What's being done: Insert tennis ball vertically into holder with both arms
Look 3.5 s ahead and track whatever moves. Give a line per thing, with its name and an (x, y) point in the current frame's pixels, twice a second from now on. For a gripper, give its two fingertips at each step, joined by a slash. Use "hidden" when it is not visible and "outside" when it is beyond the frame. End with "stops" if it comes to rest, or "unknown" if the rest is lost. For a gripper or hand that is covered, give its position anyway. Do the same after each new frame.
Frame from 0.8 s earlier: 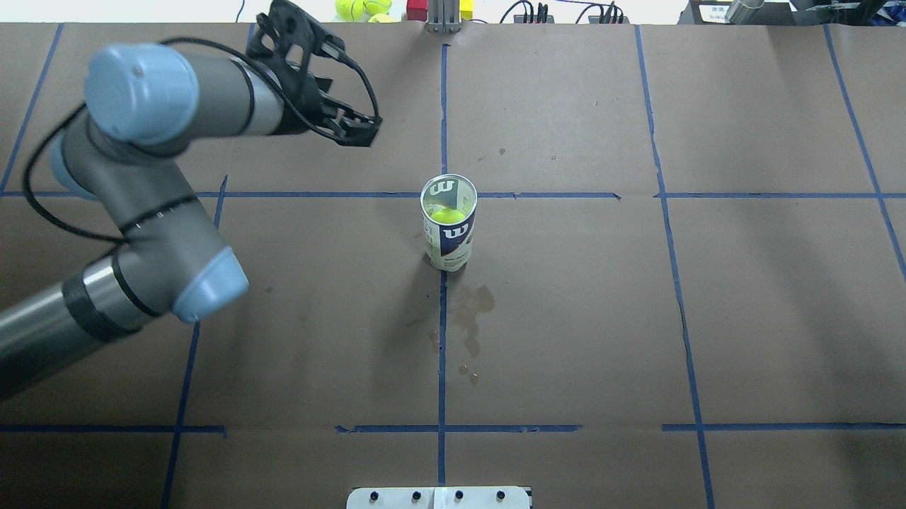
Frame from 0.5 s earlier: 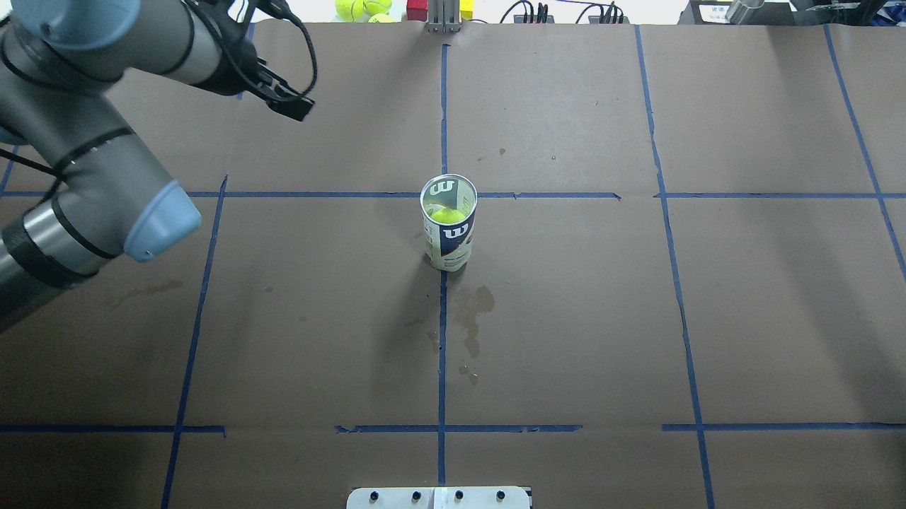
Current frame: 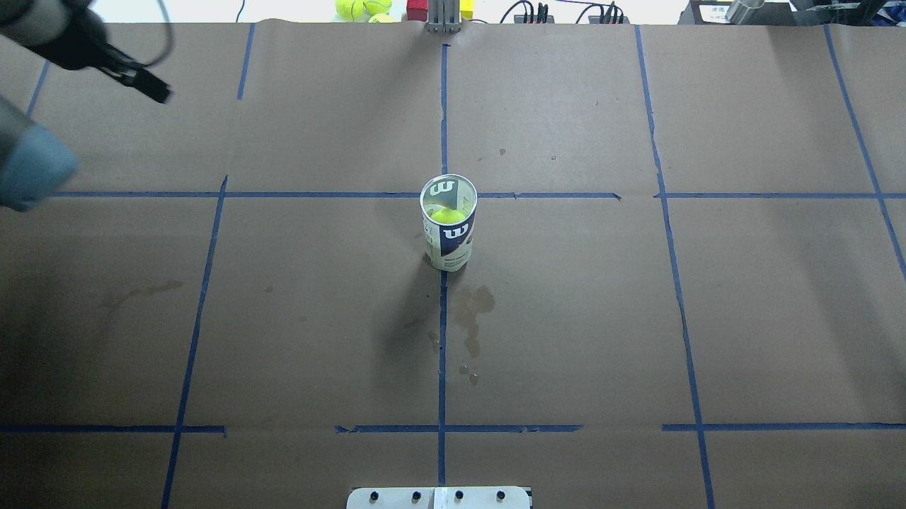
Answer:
robot's left gripper: (123, 65)/(173, 97) outside/(2, 100) outside outside outside stops

